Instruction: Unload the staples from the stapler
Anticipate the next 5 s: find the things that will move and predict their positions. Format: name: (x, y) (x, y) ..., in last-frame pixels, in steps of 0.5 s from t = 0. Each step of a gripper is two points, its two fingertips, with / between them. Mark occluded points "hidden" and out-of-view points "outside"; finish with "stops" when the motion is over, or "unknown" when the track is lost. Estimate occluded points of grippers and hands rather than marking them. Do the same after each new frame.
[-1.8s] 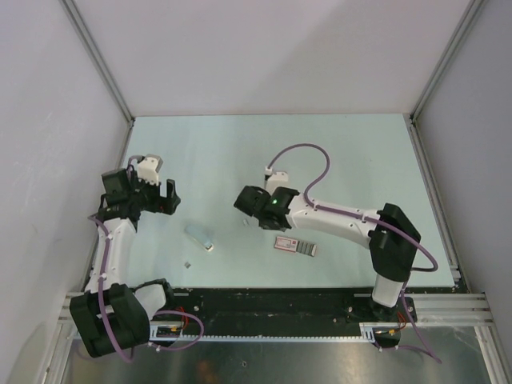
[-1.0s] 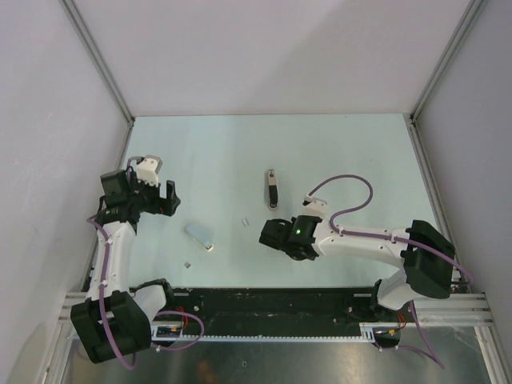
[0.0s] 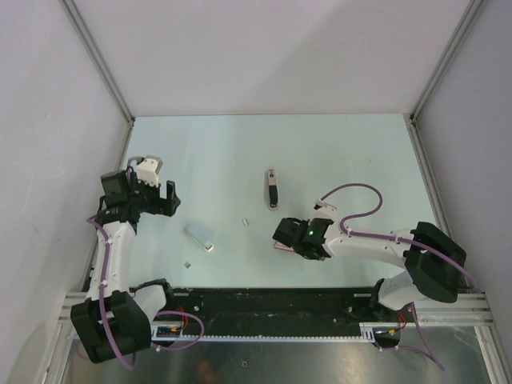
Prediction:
robot's left gripper: (155, 195)/(179, 201) (155, 195)/(179, 201) (155, 195)/(179, 201) (155, 195)/(179, 201) (155, 195)/(179, 201) (156, 195)/(179, 201) (156, 195)/(179, 201) (158, 195)/(181, 201) (171, 198)/(191, 206) (171, 198)/(191, 206) (217, 200)/(225, 224)
robot's right gripper: (305, 247)/(306, 247) (302, 246)/(304, 246) (302, 246)/(304, 247) (303, 245)/(305, 246) (303, 244)/(305, 245) (302, 243)/(306, 245) (297, 241)/(306, 245) (299, 238)/(302, 239) (310, 233)/(312, 233) (258, 219)/(269, 219) (266, 205)/(280, 205)

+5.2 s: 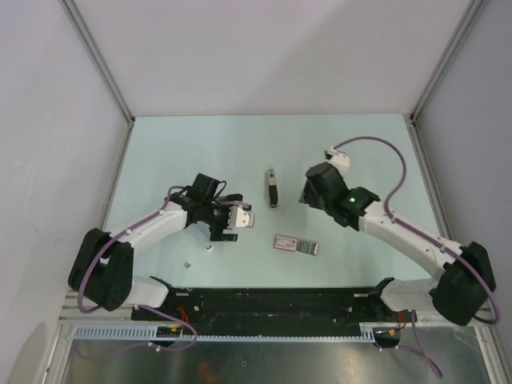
robot's left gripper: (237, 212)/(234, 237) (251, 211)/(241, 233) (252, 212)/(243, 228) (255, 215)/(247, 228) (252, 218)/(249, 225) (253, 208)/(251, 217) (252, 205)/(249, 221) (249, 213)/(248, 226) (249, 212)/(249, 224) (250, 215)/(250, 219) (252, 217)/(252, 219)
robot's right gripper: (303, 194)/(317, 197) (320, 203)/(333, 208) (319, 202)/(332, 206) (318, 202)/(330, 206) (316, 202)/(328, 206) (314, 205)/(326, 208) stops

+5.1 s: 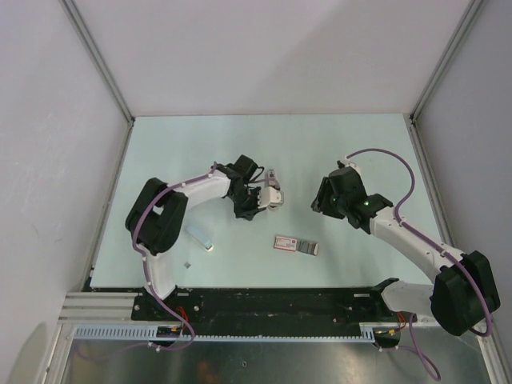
small staple strip: hidden (270, 163) (282, 154) (284, 156) (283, 161) (282, 162) (282, 163) (282, 166) hidden hidden hidden
robot's left gripper: (252, 217)/(252, 219) (275, 159)/(276, 160) (291, 149)/(291, 150) (286, 151)/(285, 152) (284, 154)/(284, 154) (285, 155)/(285, 156) (285, 155)/(285, 155) (285, 156)/(283, 160) (260, 152)/(273, 166) (238, 177)/(254, 193) (237, 184)/(251, 200)
robot's right gripper: (313, 205)/(324, 208) (299, 191)/(319, 194) (286, 174)/(299, 167) (288, 167)/(296, 159) (286, 162)/(293, 156) (282, 162)/(286, 158) (282, 161)/(283, 160) (284, 167)/(285, 166) (304, 201)/(306, 201) (306, 237)/(309, 238) (308, 247)/(311, 248)

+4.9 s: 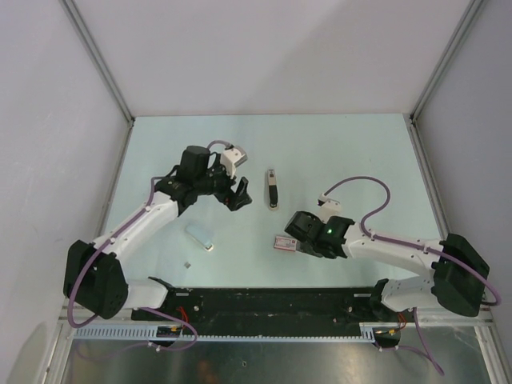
robot's right gripper: (308, 246)/(311, 247) (308, 250)/(311, 251) (307, 253)/(310, 253) (306, 253)/(309, 254) (306, 252)/(309, 253) (304, 251)/(311, 253) (306, 249)/(309, 250) (306, 255)/(306, 255) (309, 256)/(309, 256) (310, 254)/(310, 254) (305, 257)/(305, 257)

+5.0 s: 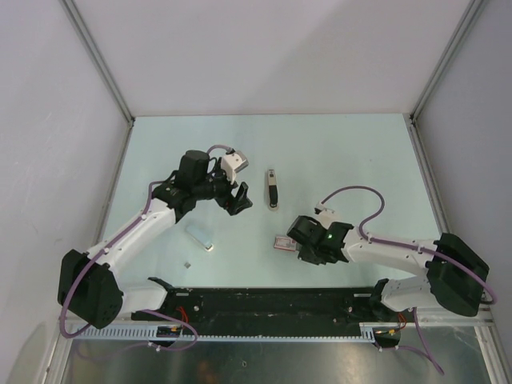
robot's right gripper: (305, 257)/(305, 257) (303, 255)/(303, 255) (305, 253)/(305, 253) (312, 253)/(312, 253) (306, 249)/(316, 251) (308, 247)/(316, 249) (306, 245)/(313, 247) (306, 246)/(312, 247) (308, 247)/(310, 247) stops

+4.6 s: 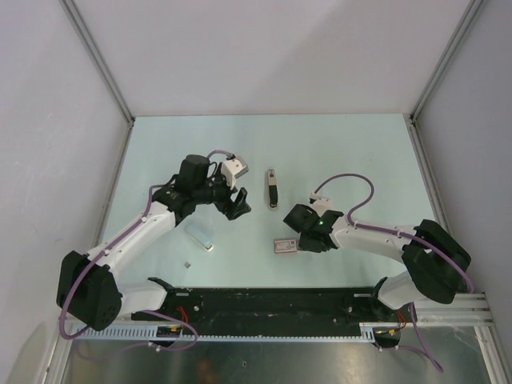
robot's left gripper: (238, 192)/(251, 209) (238, 192)/(251, 209) (238, 193)/(250, 210) (238, 193)/(250, 210) (238, 193)/(251, 210) (249, 210)/(258, 227) (251, 209)/(258, 227) (250, 209)/(257, 228) (251, 211)/(257, 230) (260, 230)/(261, 250) (263, 233)/(263, 253)
robot's right gripper: (307, 246)/(310, 246) (307, 244)/(309, 244) (307, 245)/(310, 245) (306, 245)/(308, 245) (303, 244)/(305, 244) (299, 242)/(301, 242) (299, 239)/(301, 239) (296, 240)/(302, 239) (302, 231)/(305, 231) (313, 237)/(314, 238) (311, 236)/(313, 237)

